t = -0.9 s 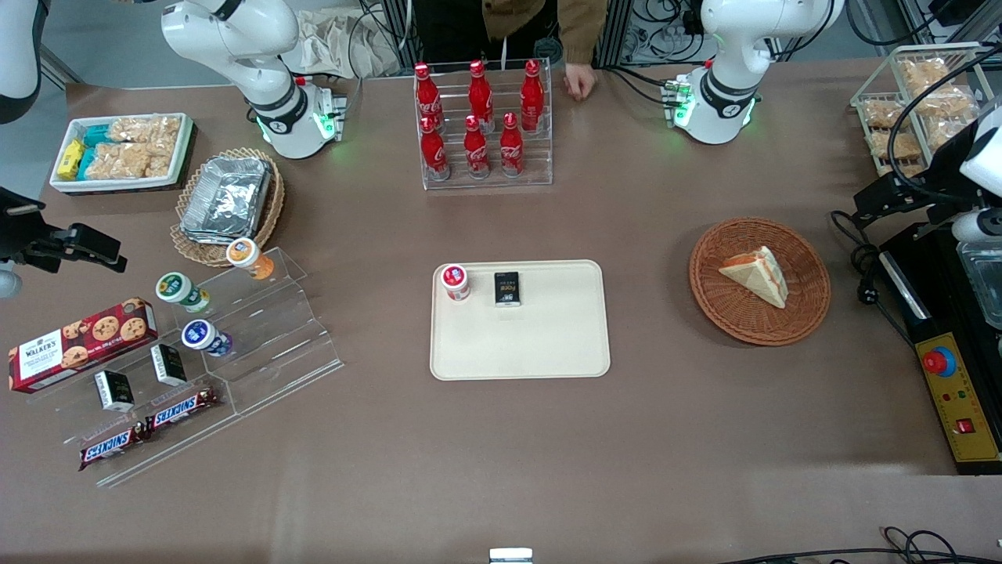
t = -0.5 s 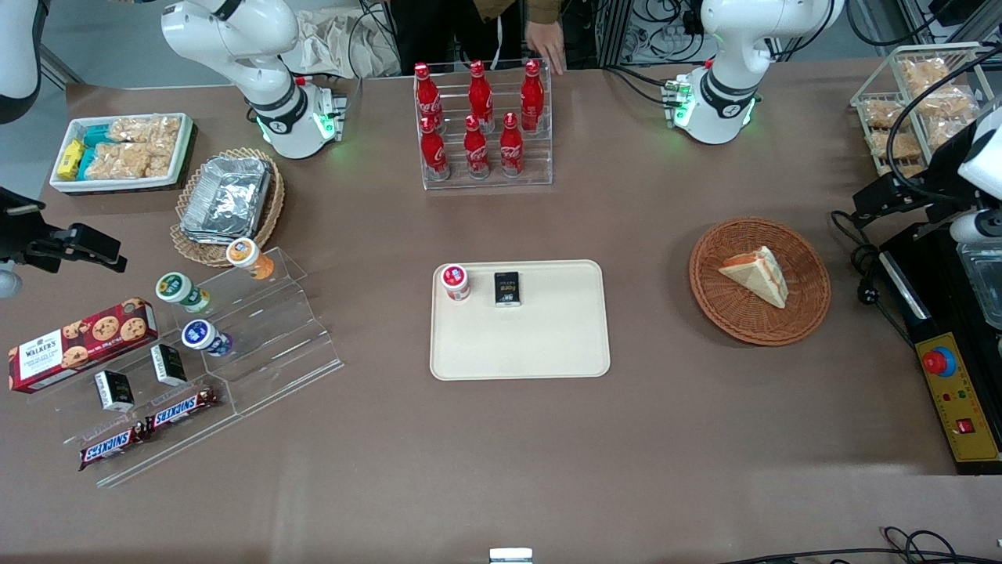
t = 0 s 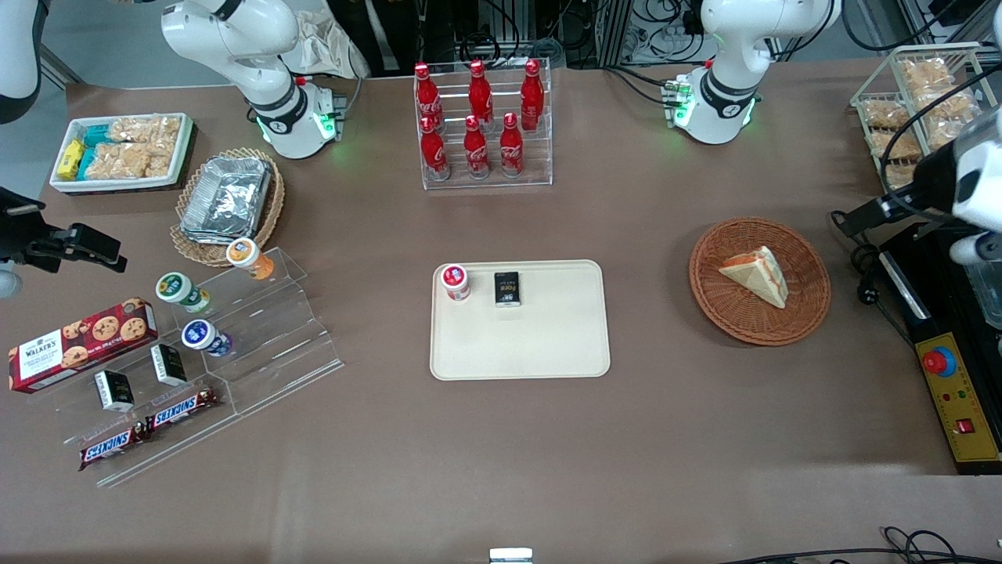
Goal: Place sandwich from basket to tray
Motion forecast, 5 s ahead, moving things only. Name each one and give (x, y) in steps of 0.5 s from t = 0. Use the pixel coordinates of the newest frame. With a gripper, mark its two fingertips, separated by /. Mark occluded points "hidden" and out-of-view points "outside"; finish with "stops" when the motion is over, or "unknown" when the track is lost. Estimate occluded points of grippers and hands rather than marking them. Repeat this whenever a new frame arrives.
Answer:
wrapped triangular sandwich: (758, 276) (758, 276) (758, 276) (758, 276) (758, 276) (758, 279) (767, 274) (718, 278) (659, 284) (609, 298) (594, 322)
gripper: (847, 232)/(904, 211) (807, 252)/(845, 223) (781, 269)/(807, 236) (761, 281)/(784, 251) (753, 288)/(774, 259) (757, 286)/(765, 272) (764, 277)/(770, 269) (763, 249)/(775, 241) (685, 235)/(699, 230) (595, 274)/(608, 272) (588, 305)/(600, 304)

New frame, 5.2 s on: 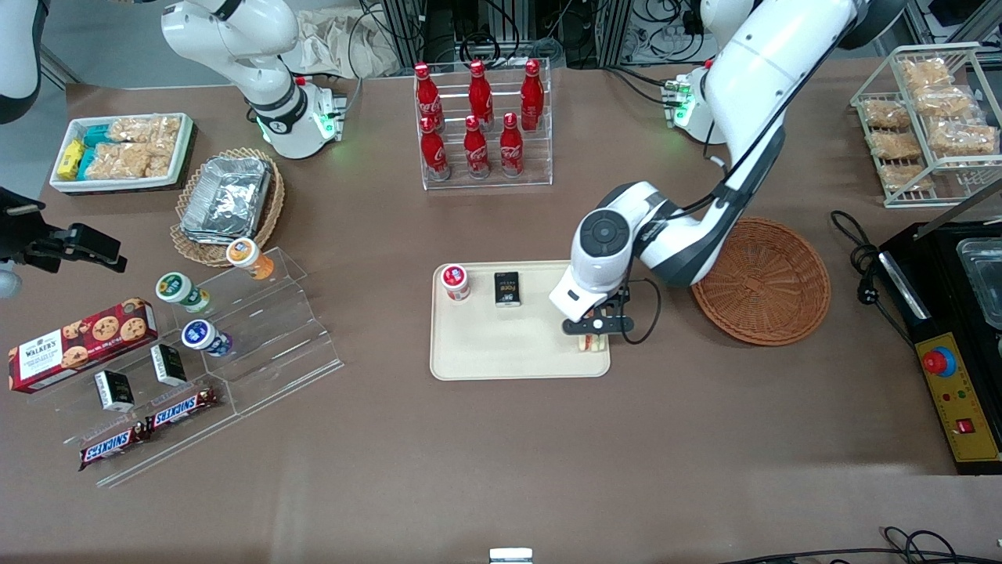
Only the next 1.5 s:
gripper: (586, 310)/(597, 309) (580, 315)/(592, 315) (566, 324)/(606, 321) (646, 302)/(696, 287)

